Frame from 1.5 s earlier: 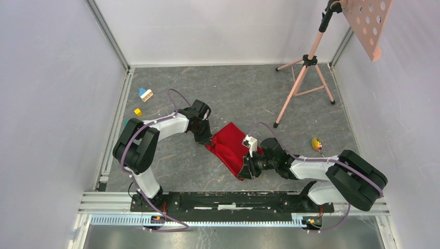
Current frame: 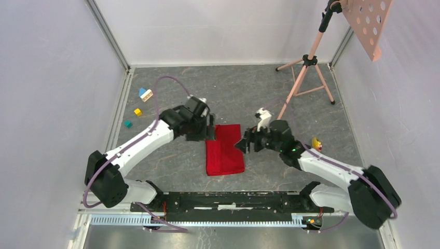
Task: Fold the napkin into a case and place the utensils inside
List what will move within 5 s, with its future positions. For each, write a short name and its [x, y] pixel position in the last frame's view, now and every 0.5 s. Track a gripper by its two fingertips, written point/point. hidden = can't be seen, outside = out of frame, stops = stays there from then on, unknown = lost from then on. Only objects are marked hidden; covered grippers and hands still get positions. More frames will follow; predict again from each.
red cloth napkin: [225, 150] [225, 150] [224, 150] [221, 149] [217, 148] [215, 149] [215, 149] [216, 149] [218, 149] [219, 145] [217, 143]
robot's left gripper: [200, 139]/[216, 139] [235, 160]/[251, 162] [239, 164]/[250, 166] [238, 165]/[238, 165] [230, 165]/[230, 165] [225, 161]/[225, 161] [225, 161]/[225, 161] [226, 162]/[228, 162] [209, 135]/[213, 133] [213, 132]/[213, 131] [216, 129]/[216, 129]
robot's right gripper: [235, 146]/[246, 140] [256, 155]/[267, 153] [259, 156]/[269, 153] [257, 157]/[268, 153] [246, 154]/[254, 154] [236, 147]/[242, 150] [229, 140]/[234, 143] [230, 142]/[230, 142] [229, 140]/[229, 140] [229, 135]/[229, 135] [221, 133]/[221, 133]

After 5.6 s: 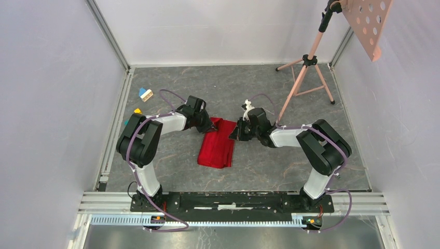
robot's left gripper: [216, 129]/[216, 129] [210, 131]/[218, 126] [227, 158]/[241, 161] [224, 161]/[235, 165] [225, 164]/[225, 164] [223, 156]/[223, 156] [221, 157]/[221, 157] [222, 157]/[222, 157] [219, 155]/[228, 156] [211, 125]/[212, 125] [213, 126]/[213, 126]
robot's right gripper: [229, 137]/[229, 137] [233, 135]/[241, 135] [249, 145]/[259, 144] [250, 155]/[258, 153] [246, 156]/[254, 155] [235, 147]/[242, 151] [226, 142]/[233, 149] [225, 139]/[229, 144] [226, 138]/[226, 138] [226, 138]/[226, 138] [227, 134]/[227, 134]

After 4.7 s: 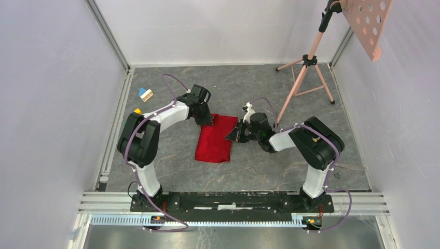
red cloth napkin: [215, 138] [218, 134] [214, 135] [216, 135] [221, 136] [230, 140] [236, 141] [236, 141] [236, 141] [232, 143] [230, 143]
robot's left gripper: [213, 124]/[213, 124] [214, 125]/[214, 125] [215, 124]/[215, 124] [213, 125]/[214, 125] [203, 132]/[211, 128] [217, 147]/[222, 145] [223, 133]/[226, 131] [231, 129]/[231, 129] [231, 130]/[231, 130] [230, 131]/[230, 131] [216, 127]/[221, 122]
robot's right gripper: [227, 137]/[227, 137] [226, 130]/[226, 130] [217, 127]/[217, 127] [231, 136]/[231, 136] [233, 136]/[233, 136] [244, 136]/[244, 136] [247, 136]/[247, 136] [245, 133]/[245, 133] [240, 133]/[240, 133] [231, 134]/[231, 134] [234, 134]/[234, 134]

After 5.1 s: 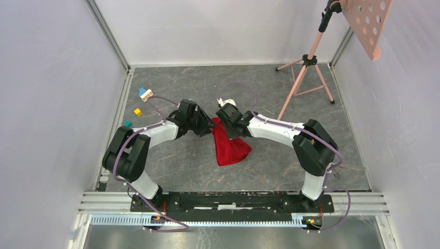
robot's left gripper: [212, 131]/[218, 126] [217, 135]/[218, 134] [219, 135]/[219, 135] [219, 136]/[220, 136] [220, 136]/[220, 136] [215, 141]/[218, 137] [182, 143]/[188, 133] [172, 142]/[181, 132] [177, 135]/[186, 127] [210, 126]/[214, 124] [228, 121]/[229, 121]
robot's right gripper: [233, 134]/[233, 134] [227, 133]/[227, 133] [222, 140]/[222, 140] [224, 141]/[226, 141] [223, 137]/[223, 137] [226, 140]/[226, 140] [225, 141]/[226, 140] [221, 142]/[226, 139] [211, 143]/[220, 137] [235, 137]/[244, 135] [229, 145]/[232, 143]

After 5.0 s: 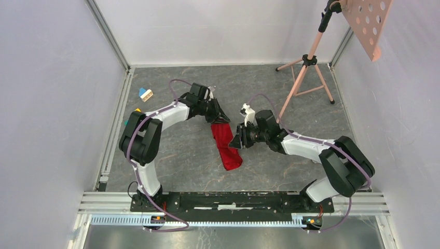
robot's left gripper: [228, 121]/[229, 121] [222, 124]/[222, 124] [214, 117]/[220, 115] [212, 127]/[215, 125] [213, 128]/[214, 127] [212, 129]/[213, 129] [214, 128]/[214, 128] [214, 130]/[214, 130] [214, 133]/[215, 132] [212, 127]/[215, 125] [223, 123]/[223, 123]
robot's right gripper: [229, 145]/[232, 144] [229, 161]/[232, 160] [221, 155]/[231, 147] [226, 158]/[232, 152] [227, 155]/[236, 146] [218, 128]/[226, 124] [220, 129]/[225, 126] [222, 125]/[222, 125] [221, 125]/[221, 125] [227, 127]/[227, 127] [226, 125]/[226, 125]

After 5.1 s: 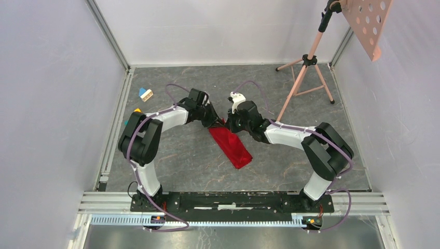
robot's left gripper: [224, 125]/[224, 125] [223, 127]/[223, 127] [213, 122]/[218, 118] [207, 129]/[209, 127] [209, 130]/[210, 129] [210, 126]/[210, 126] [211, 126]/[211, 126] [204, 129]/[212, 123] [208, 130]/[213, 128] [212, 127]/[214, 126] [214, 126]/[217, 126]
robot's right gripper: [225, 125]/[225, 125] [225, 123]/[225, 123] [222, 130]/[222, 130] [217, 131]/[217, 131] [213, 132]/[213, 132] [210, 134]/[215, 130] [209, 134]/[214, 131] [215, 129]/[215, 129] [221, 128]/[221, 128] stops

